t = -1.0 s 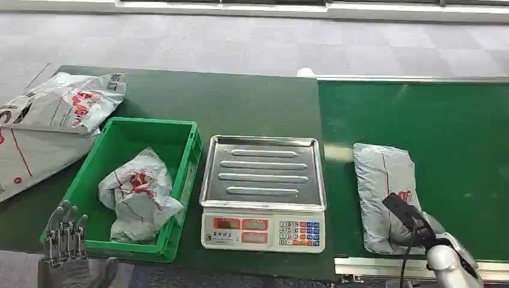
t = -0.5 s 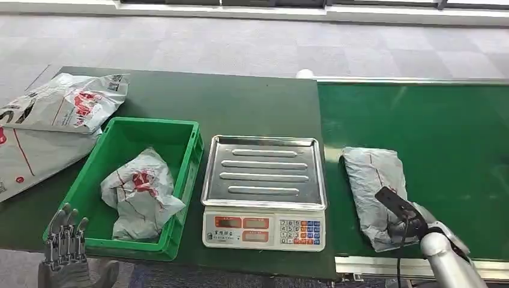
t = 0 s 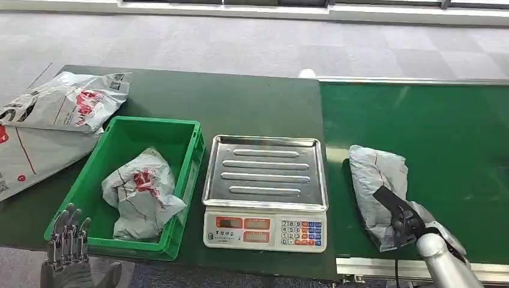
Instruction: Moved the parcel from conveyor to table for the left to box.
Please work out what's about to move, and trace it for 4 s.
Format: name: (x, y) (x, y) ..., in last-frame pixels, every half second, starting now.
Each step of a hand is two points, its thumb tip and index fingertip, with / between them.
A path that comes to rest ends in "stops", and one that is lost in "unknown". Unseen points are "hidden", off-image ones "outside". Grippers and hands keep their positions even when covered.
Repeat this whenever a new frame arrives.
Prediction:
grey plastic parcel with red print: (382, 197) (386, 135) (293, 153) (223, 165) (227, 168) (230, 168) (231, 168) (236, 169) (242, 169)
white plastic parcel with red mark: hidden hidden (504, 162) (503, 165) (499, 169) (497, 174) (495, 179) (492, 186) (490, 189)
left robot hand: (118, 264)/(87, 220) (123, 262)/(94, 214) (129, 253)/(100, 205) (140, 252)/(111, 206) (147, 254)/(120, 206) (171, 219)/(139, 166) (208, 166)/(182, 114) (236, 156)/(225, 124) (243, 156)/(225, 126)
right robot hand: (390, 222)/(400, 198) (390, 177)/(415, 153) (324, 178)/(333, 151) (258, 177)/(257, 152) (262, 180)/(266, 136) (335, 160)/(388, 120) (438, 173)/(508, 175) (382, 193)/(461, 166) (360, 191)/(432, 158)

